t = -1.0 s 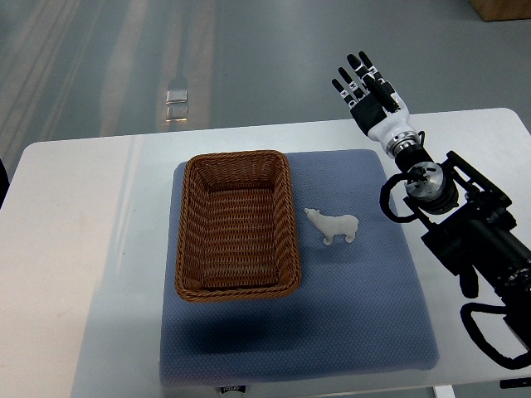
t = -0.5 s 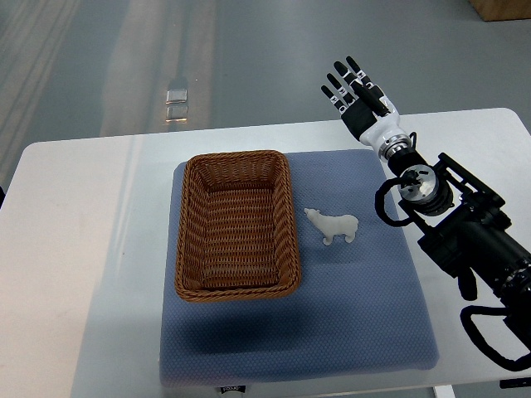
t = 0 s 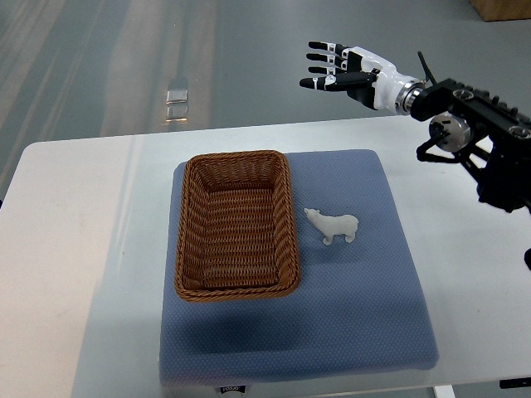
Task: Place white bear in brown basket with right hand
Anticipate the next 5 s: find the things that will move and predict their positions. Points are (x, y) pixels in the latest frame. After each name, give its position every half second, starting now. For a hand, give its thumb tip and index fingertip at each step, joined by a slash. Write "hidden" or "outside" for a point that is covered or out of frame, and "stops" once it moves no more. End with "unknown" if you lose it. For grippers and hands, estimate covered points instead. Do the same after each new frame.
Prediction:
white toy polar bear: (334, 226) (334, 226) (334, 226) (334, 226) (334, 226) (332, 225) (338, 183) (345, 132) (352, 81) (229, 133) (244, 174)
right robot hand: (301, 83)/(309, 45) (368, 130)/(329, 90) (363, 184)/(325, 144) (342, 221)/(312, 180) (333, 241)/(307, 198) (329, 245)/(310, 207) (336, 204)/(319, 168) (344, 153)/(328, 117) (352, 103)/(336, 67) (226, 153)/(211, 116) (237, 192)/(228, 161)

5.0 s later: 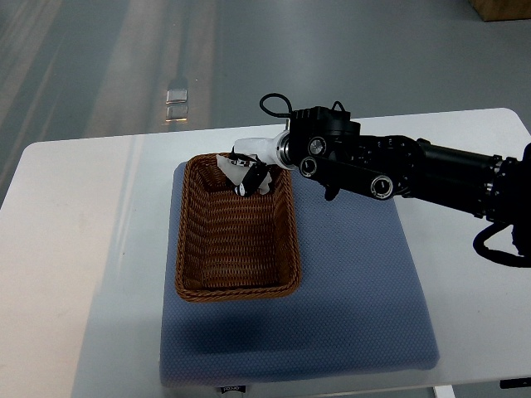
white toy polar bear: (244, 174) (243, 186) (233, 205) (229, 209) (220, 215) (221, 213) (220, 212) (218, 209) (221, 202) (225, 198) (225, 198)
right robot hand: (237, 192)/(228, 161) (235, 204)/(227, 173) (224, 223)/(217, 190) (226, 239)/(218, 194) (225, 242)/(208, 201) (226, 241)/(209, 200) (229, 235)/(212, 193) (231, 223)/(216, 180) (233, 211)/(218, 168) (213, 165)/(201, 119) (241, 76)/(239, 35)

